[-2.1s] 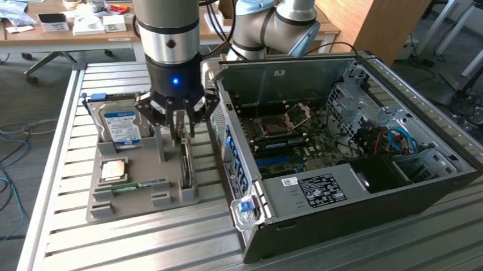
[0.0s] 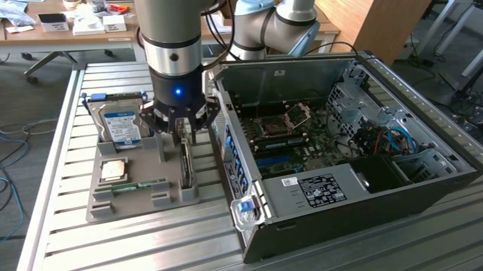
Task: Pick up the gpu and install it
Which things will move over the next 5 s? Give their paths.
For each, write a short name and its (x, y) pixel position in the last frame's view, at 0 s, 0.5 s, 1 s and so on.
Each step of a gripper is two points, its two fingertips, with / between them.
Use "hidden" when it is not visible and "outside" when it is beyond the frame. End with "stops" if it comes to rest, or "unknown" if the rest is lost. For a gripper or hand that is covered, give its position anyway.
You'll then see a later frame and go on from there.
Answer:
gripper: (193, 140)/(176, 142) (193, 142)/(177, 144) (193, 145)/(177, 147) (193, 147)/(177, 149) (193, 148)/(177, 150) (194, 150)/(178, 151) (193, 151)/(178, 153) (193, 152)/(177, 154) (193, 154)/(177, 156) stops

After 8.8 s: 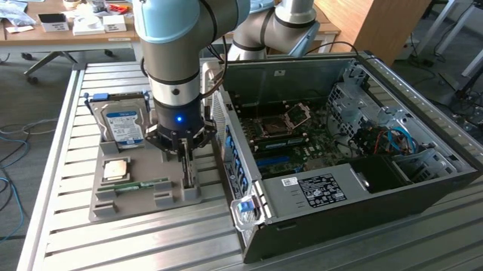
graphics card: (186, 158) (186, 158) (186, 158) (186, 158) (186, 158) (186, 158) (186, 158) (186, 158) (186, 155) (185, 153) (184, 148)
gripper: (189, 158)/(181, 159) (189, 158)/(181, 159) (189, 158)/(181, 159) (189, 157)/(181, 159) (189, 157)/(181, 159) (189, 157)/(181, 159) (189, 157)/(181, 159) (189, 157)/(181, 158) (189, 155)/(181, 156) (189, 152)/(180, 153) (188, 147)/(180, 148)

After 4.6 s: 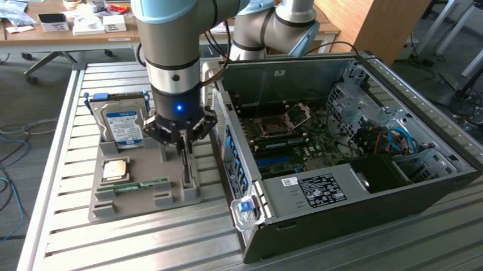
graphics card: (185, 152) (184, 147) (184, 141) (183, 135) (182, 129) (182, 122) (182, 115) (181, 110) (181, 104) (180, 99) (180, 93)
gripper: (189, 151)/(180, 152) (188, 146)/(180, 147) (188, 141)/(179, 142) (188, 135)/(179, 136) (187, 127)/(178, 129) (187, 120)/(177, 121) (186, 112)/(176, 113) (186, 105)/(176, 106) (185, 100)/(175, 101) (185, 95)/(175, 96) (185, 90)/(174, 91)

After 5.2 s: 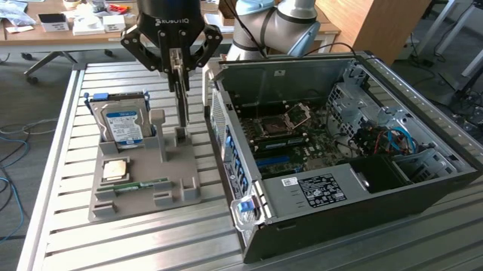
graphics card: (180, 91) (180, 90) (180, 89) (180, 89) (180, 88) (181, 88) (184, 87) (188, 87) (192, 86) (197, 86) (205, 85)
gripper: (185, 88)/(174, 89) (185, 86)/(174, 87) (185, 86)/(174, 87) (184, 85)/(174, 86) (184, 84)/(173, 85) (185, 84)/(174, 85) (187, 84)/(176, 85) (190, 83)/(179, 84) (194, 83)/(184, 84) (199, 82)/(189, 83) (206, 81)/(196, 82)

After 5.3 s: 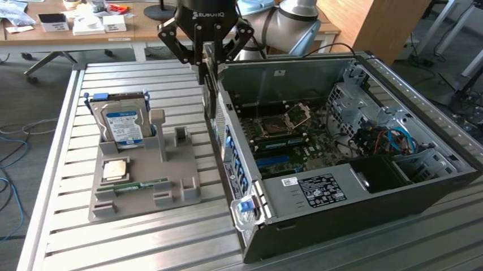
graphics card: (210, 84) (217, 83) (225, 82) (233, 82) (239, 81) (247, 81) (254, 80) (262, 80) (269, 79) (277, 79) (286, 79)
gripper: (210, 81)/(200, 81) (218, 79)/(208, 80) (225, 79)/(215, 79) (232, 78)/(223, 78) (240, 77)/(230, 77) (247, 76)/(238, 76) (255, 75)/(245, 76) (262, 74)/(253, 75) (269, 73)/(261, 74) (277, 73)/(268, 73) (284, 72)/(275, 73)

